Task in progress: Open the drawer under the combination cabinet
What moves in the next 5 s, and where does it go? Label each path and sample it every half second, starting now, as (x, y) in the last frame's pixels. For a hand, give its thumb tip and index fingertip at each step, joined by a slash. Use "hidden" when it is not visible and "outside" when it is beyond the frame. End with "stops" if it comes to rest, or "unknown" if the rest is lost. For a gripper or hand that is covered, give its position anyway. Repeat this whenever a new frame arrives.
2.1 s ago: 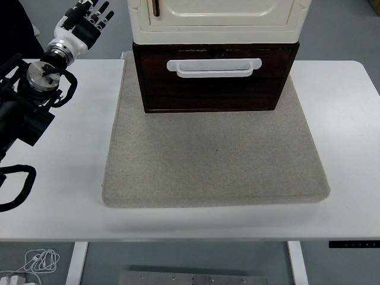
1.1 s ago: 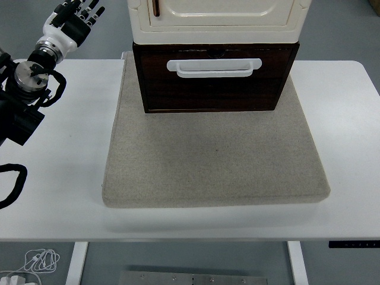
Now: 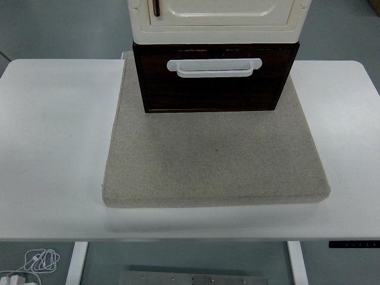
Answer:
black and white robot hand: outside outside outside outside (216, 82)/(271, 21) (197, 93)/(241, 50) (200, 85)/(235, 44) (203, 90)/(232, 51) (199, 95)/(224, 57) (201, 98)/(223, 60) (206, 101)/(228, 63)

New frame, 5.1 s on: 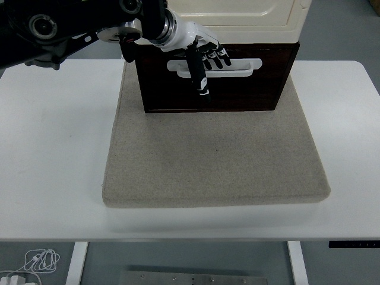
dark wooden drawer with white handle: (214, 64) (214, 64) (214, 64) (214, 64) (215, 66) (216, 68) (217, 73) (218, 76) (219, 79) (220, 82) (220, 83)
black and white robot hand: (208, 102)/(229, 64) (210, 100)/(231, 63) (212, 102)/(232, 65) (213, 104)/(233, 67) (214, 108)/(236, 71) (216, 113)/(240, 76) (218, 117)/(245, 82) (217, 123)/(247, 89) (214, 129)/(247, 96) (213, 136)/(249, 103) (218, 136)/(258, 103)

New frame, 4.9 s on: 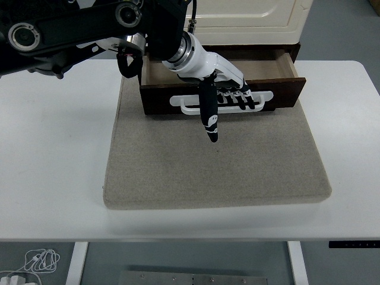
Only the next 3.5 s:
black and white robot hand: (214, 141)/(253, 108) (229, 122)/(274, 85) outside outside outside outside outside outside

